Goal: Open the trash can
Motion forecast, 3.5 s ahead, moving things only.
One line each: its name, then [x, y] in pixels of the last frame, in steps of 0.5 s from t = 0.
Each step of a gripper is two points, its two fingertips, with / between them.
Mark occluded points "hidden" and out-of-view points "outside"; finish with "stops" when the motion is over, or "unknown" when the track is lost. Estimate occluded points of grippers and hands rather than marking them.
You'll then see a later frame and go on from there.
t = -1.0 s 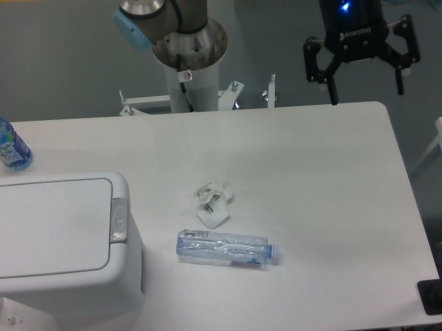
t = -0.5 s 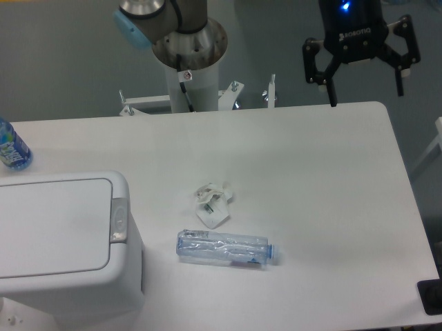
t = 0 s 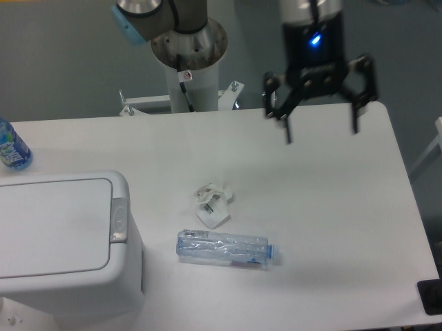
gripper: [354, 129]/[294, 140] [252, 186]/[195, 188] [195, 212]/[141, 210] [186, 215]/[132, 213] [180, 220]/[126, 217] [180, 222]/[126, 219] stops

